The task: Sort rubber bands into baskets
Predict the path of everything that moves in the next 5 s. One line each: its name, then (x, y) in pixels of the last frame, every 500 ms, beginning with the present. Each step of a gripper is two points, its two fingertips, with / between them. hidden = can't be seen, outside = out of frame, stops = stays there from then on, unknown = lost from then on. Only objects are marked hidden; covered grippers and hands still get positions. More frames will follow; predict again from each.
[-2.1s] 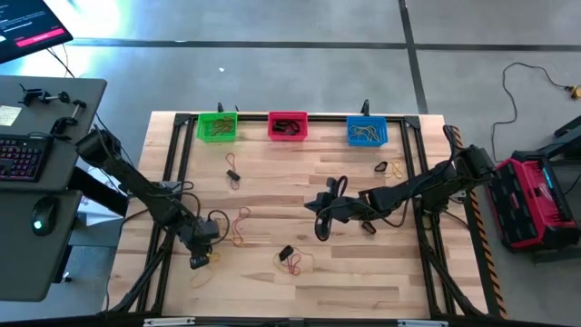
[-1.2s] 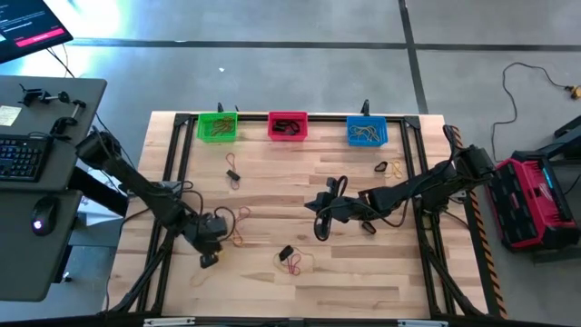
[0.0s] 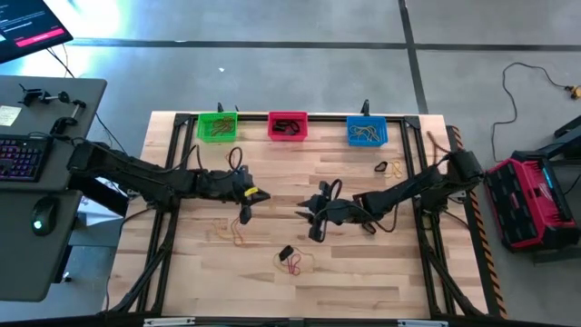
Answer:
yellow rubber band: (271, 203) (273, 200) (275, 197) (281, 193) (289, 189) (316, 170) (350, 146) (367, 133) stops
robot's left gripper: (271, 196)/(271, 196) (275, 189)/(275, 189) (276, 186)/(276, 186) (274, 183)/(275, 184) (274, 177)/(275, 184) stops
robot's right gripper: (296, 211)/(297, 205) (281, 208)/(283, 197) (272, 205)/(274, 196) (274, 200)/(274, 200) (287, 187)/(287, 187) (312, 158)/(312, 158) (348, 126)/(348, 126) (365, 121)/(365, 121) (370, 121)/(370, 121) (371, 126)/(371, 126) (369, 128)/(369, 128)

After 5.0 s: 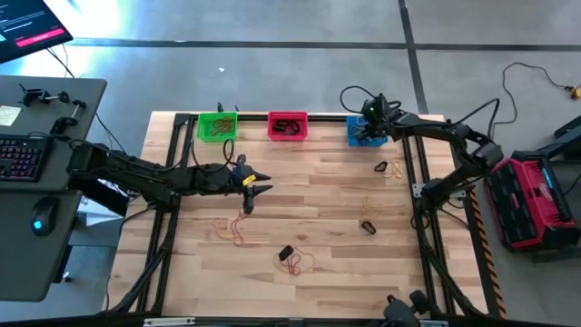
robot's left gripper: (271, 178)/(273, 185) (271, 179)/(273, 186) (273, 179)/(274, 186) (264, 192)/(264, 194) (247, 220)/(247, 220) (229, 232)/(228, 232) (233, 220)/(234, 225) (234, 213)/(237, 219) (236, 216)/(239, 222) stops
robot's right gripper: (369, 128)/(369, 128) (365, 132)/(371, 128) (363, 131)/(367, 128) (346, 133)/(346, 132) (330, 162)/(330, 162) (326, 180)/(326, 180) (326, 182)/(326, 182) (326, 182)/(326, 182) (325, 183)/(325, 183) (315, 195)/(315, 195) (314, 196)/(314, 196)

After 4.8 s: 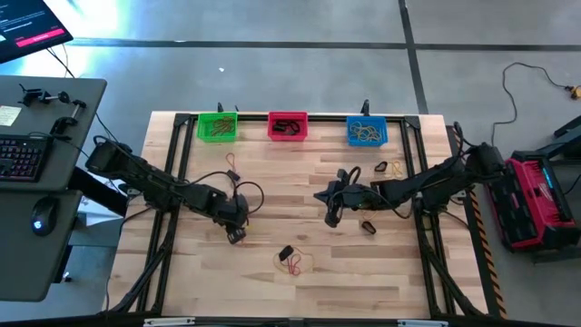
long red rubber band: (240, 226) (240, 227) (241, 223) (247, 201) (246, 172) (237, 148) (229, 124) (223, 112) (221, 118) (220, 124) (220, 128)
robot's left gripper: (237, 220)/(240, 226) (237, 220)/(237, 222) (241, 217)/(241, 217) (249, 198)/(249, 198) (243, 166)/(243, 166) (230, 129)/(230, 129) (218, 106)/(218, 106) (214, 107)/(214, 107) (213, 121)/(213, 121) (215, 125)/(215, 125) (218, 131)/(218, 131)

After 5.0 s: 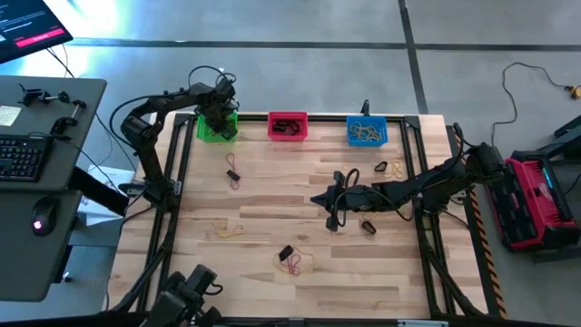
thick black rubber band: (369, 227) (369, 227) (369, 227) (369, 227) hidden hidden hidden (349, 227) (335, 204) (311, 167) (301, 135)
robot's left gripper: (218, 131)/(218, 131) (216, 127)/(219, 129) (218, 112)/(224, 118) (240, 125)/(245, 131) (259, 150)/(261, 159) (270, 165)/(271, 174) (282, 173)/(282, 182) (284, 182)/(283, 191) (285, 187)/(284, 196) (285, 181)/(285, 191) (284, 173)/(285, 182)
robot's right gripper: (311, 200)/(311, 200) (311, 200)/(311, 200) (311, 200)/(311, 200) (313, 209)/(313, 209) (336, 227)/(339, 220) (364, 232)/(368, 225) (370, 235)/(375, 229) (369, 233)/(369, 233) (329, 218)/(329, 218) (311, 173)/(311, 173) (305, 139)/(305, 139)

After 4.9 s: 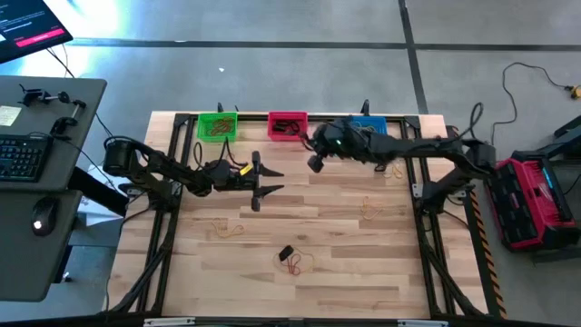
thick black rubber band: (304, 137) (289, 124) (287, 125) (287, 126) (287, 127) (287, 127) (287, 127) (287, 127) (287, 127) hidden (287, 127)
robot's left gripper: (284, 176)/(284, 185) (282, 166)/(284, 175) (276, 158)/(280, 166) (276, 158)/(280, 166) (276, 158)/(280, 166) (276, 158)/(280, 166) (277, 161)/(281, 169) (277, 162)/(280, 170) (276, 164)/(280, 172) (277, 168)/(280, 177) (279, 179)/(281, 187)
robot's right gripper: (308, 143)/(308, 143) (299, 127)/(299, 127) (295, 128)/(295, 128) (297, 126)/(297, 126) (297, 127)/(298, 127) (296, 127)/(299, 126) (297, 128)/(300, 127) (289, 123)/(293, 120) (295, 122)/(297, 120) (283, 128)/(283, 128) (310, 159)/(310, 159)

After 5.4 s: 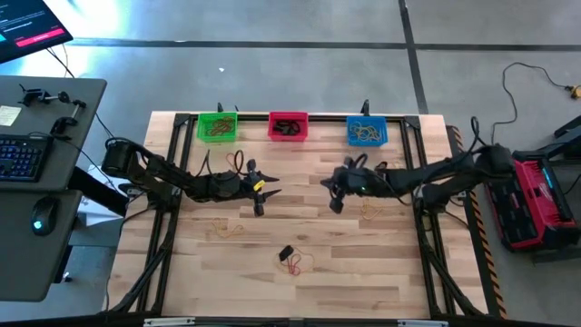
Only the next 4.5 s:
yellow rubber band: (294, 261) (294, 261) (294, 261) (294, 261) (294, 261) (294, 261) (295, 261) (295, 259) (294, 251) (293, 242)
thick black rubber band: (286, 253) (286, 253) (286, 253) (286, 253) (286, 253) (286, 253) (286, 253) (285, 253) (280, 256) (274, 259)
robot's left gripper: (280, 181)/(281, 189) (280, 184)/(281, 193) (273, 233)/(270, 242) (271, 253)/(268, 263) (276, 258)/(273, 266) (277, 257)/(275, 263) (277, 259)/(274, 265) (274, 266)/(274, 266) (275, 262)/(275, 263) (283, 240)/(283, 240)
robot's right gripper: (321, 182)/(321, 182) (320, 186)/(320, 186) (320, 201)/(320, 201) (321, 208)/(321, 208) stops

